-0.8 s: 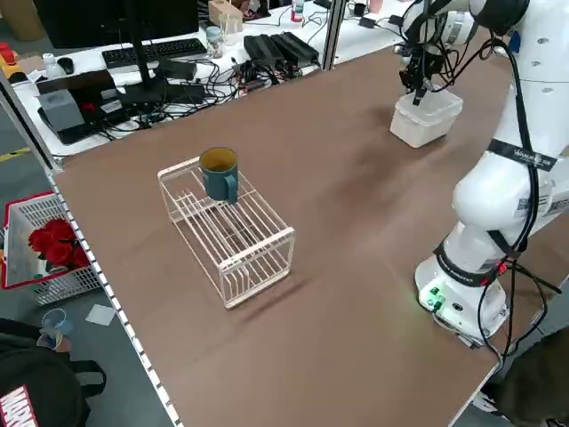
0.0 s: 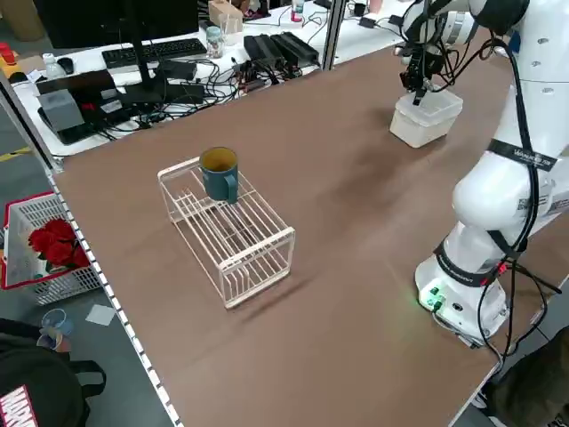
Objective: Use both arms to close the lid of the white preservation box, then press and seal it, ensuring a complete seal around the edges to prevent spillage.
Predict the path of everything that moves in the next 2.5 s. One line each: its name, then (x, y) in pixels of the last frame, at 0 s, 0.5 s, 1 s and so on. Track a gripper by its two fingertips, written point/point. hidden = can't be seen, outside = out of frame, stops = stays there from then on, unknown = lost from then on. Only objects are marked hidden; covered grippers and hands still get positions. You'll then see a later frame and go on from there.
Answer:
robot gripper: (415, 105)/(417, 105) (409, 84)/(411, 85) (403, 63)/(405, 64) outside outside outside

